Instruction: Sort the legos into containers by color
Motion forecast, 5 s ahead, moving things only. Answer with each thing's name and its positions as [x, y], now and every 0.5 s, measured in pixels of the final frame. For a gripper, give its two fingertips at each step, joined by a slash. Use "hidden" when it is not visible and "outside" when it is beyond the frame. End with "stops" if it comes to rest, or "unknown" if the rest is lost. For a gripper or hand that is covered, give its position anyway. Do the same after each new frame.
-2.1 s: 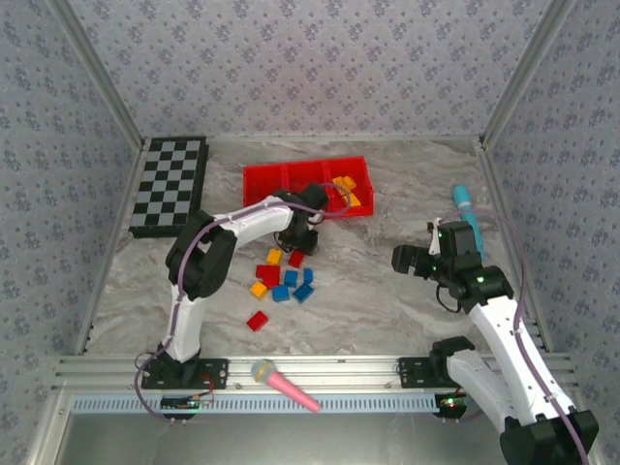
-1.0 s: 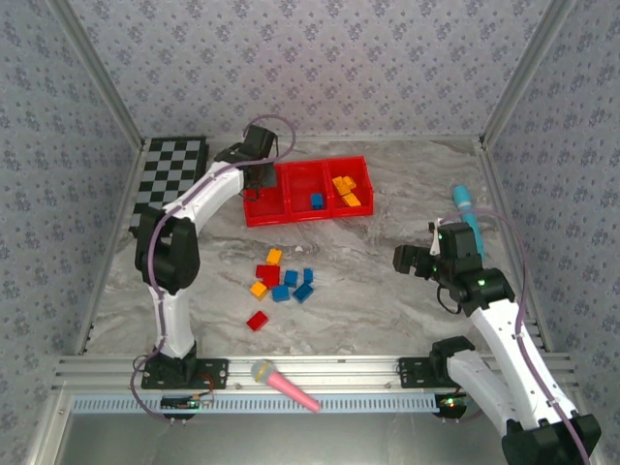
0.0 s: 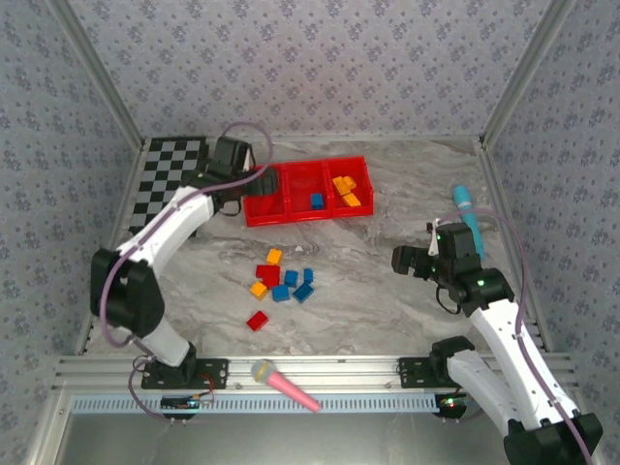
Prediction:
yellow lego brick: [274, 257] [274, 257] [274, 257] [274, 257] [274, 257] hidden hidden [357, 187] [355, 192] stops
robot's left gripper: [235, 182]/[269, 179] [249, 242]/[281, 246] [259, 255]/[285, 258] [269, 256]/[283, 258] [271, 251]/[281, 251] [310, 184]/[320, 184] [351, 161]/[360, 160] [344, 168]/[368, 166] [301, 191]/[335, 193] [264, 252]/[297, 258] [269, 270]/[293, 274]

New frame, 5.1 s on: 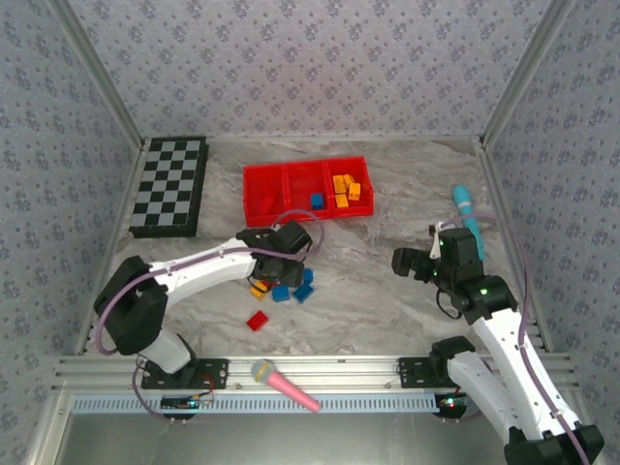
blue lego brick: hidden hidden [291, 278] [288, 278] [289, 276] hidden hidden hidden [304, 202] stops
robot's left gripper: [270, 272]/[293, 276] [280, 273]/[298, 276] [284, 272]/[301, 274] [282, 272]/[294, 273] [286, 271]/[295, 271] [285, 244]/[295, 244] [297, 186]/[306, 185] [295, 184]/[316, 184] [274, 202]/[308, 202] [287, 261]/[316, 266] [298, 272]/[315, 273]

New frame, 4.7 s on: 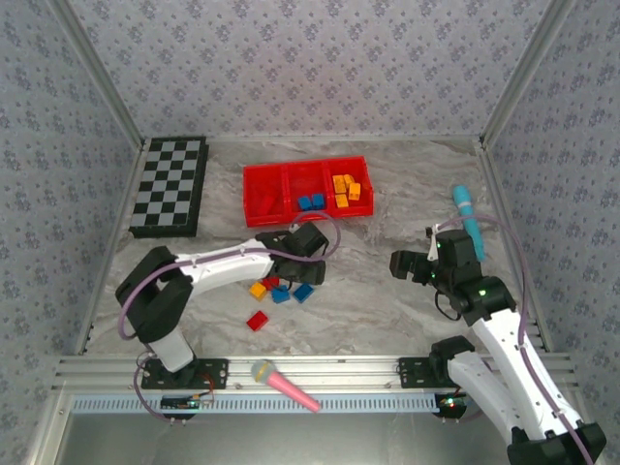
robot's left gripper: [293, 270]/[316, 273] [299, 272]/[314, 273] [305, 273]/[314, 273] [302, 272]/[309, 273] [301, 206]/[308, 206] [307, 172]/[314, 173] [296, 173]/[307, 174] [287, 174]/[318, 178] [288, 237]/[318, 255] [297, 269]/[318, 289] [290, 283]/[306, 296]
robot's right gripper: [397, 259]/[432, 263] [396, 259]/[431, 263] [396, 259]/[432, 263] [396, 259]/[431, 263] [396, 259]/[432, 263] [397, 259]/[432, 263] [397, 260]/[432, 263] [396, 260]/[432, 264] [405, 257]/[441, 263] [418, 252]/[455, 262] [417, 253]/[454, 263]

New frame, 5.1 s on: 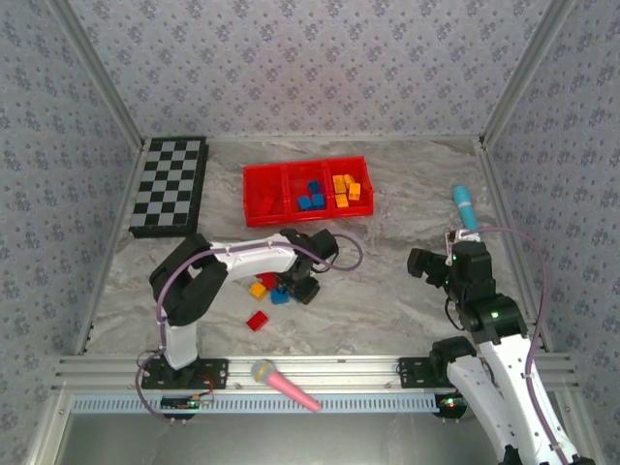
robot's left gripper: [290, 285]/[303, 296] [293, 287]/[301, 292] [290, 207]/[299, 209] [296, 166]/[305, 166] [294, 169]/[307, 169] [283, 174]/[308, 174] [242, 239]/[278, 238] [239, 286]/[273, 287] [238, 285]/[266, 286] [242, 287]/[263, 290] [245, 290]/[257, 291]

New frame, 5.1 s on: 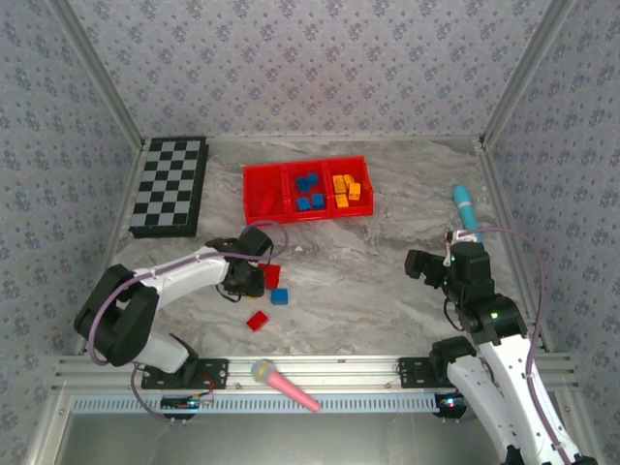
yellow lego brick: [253, 291] hidden hidden hidden hidden [354, 186] stops
robot's left gripper: [247, 290]/[255, 290] [255, 250]/[265, 249] [321, 186]/[330, 185] [346, 173]/[360, 172] [330, 171]/[362, 174] [277, 215]/[312, 220] [257, 283]/[282, 284] [262, 289]/[287, 287] [267, 295]/[283, 293] [273, 283]/[288, 281] [296, 204]/[311, 204]

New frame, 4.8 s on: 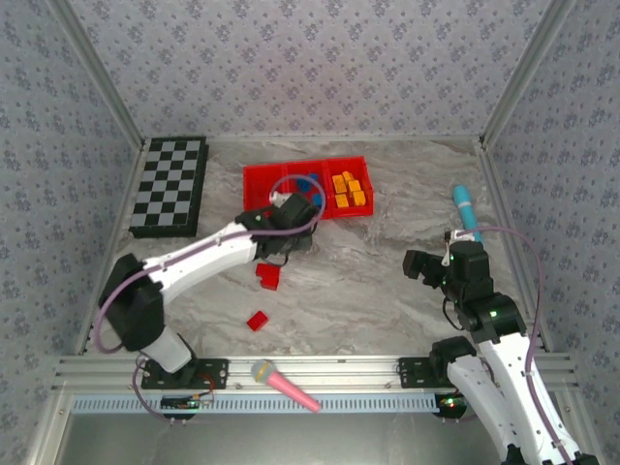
robot's left gripper: [286, 237]/[301, 235] [299, 183]/[312, 183] [294, 177]/[316, 176] [265, 198]/[299, 198] [253, 260]/[284, 262] [257, 277]/[279, 276] [257, 287]/[276, 286] [257, 284]/[273, 284] [257, 271]/[270, 270] [250, 212]/[263, 210] [255, 193]/[268, 191]

